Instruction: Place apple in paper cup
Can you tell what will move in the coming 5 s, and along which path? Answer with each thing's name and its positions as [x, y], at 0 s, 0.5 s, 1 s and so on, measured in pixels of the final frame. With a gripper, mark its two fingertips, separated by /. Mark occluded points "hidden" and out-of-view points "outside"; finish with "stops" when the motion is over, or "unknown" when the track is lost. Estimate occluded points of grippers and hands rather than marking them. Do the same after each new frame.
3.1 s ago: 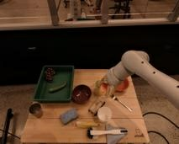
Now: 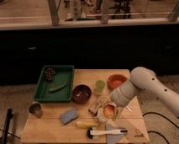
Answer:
red-yellow apple: [109, 111] [108, 110] [107, 108] [106, 111] [105, 114] stops
robot's right gripper: [106, 112]/[105, 110] [105, 110]/[104, 109] [108, 114]/[99, 103] [112, 117]/[98, 99] [112, 117]/[98, 99] [113, 118]/[98, 99] stops

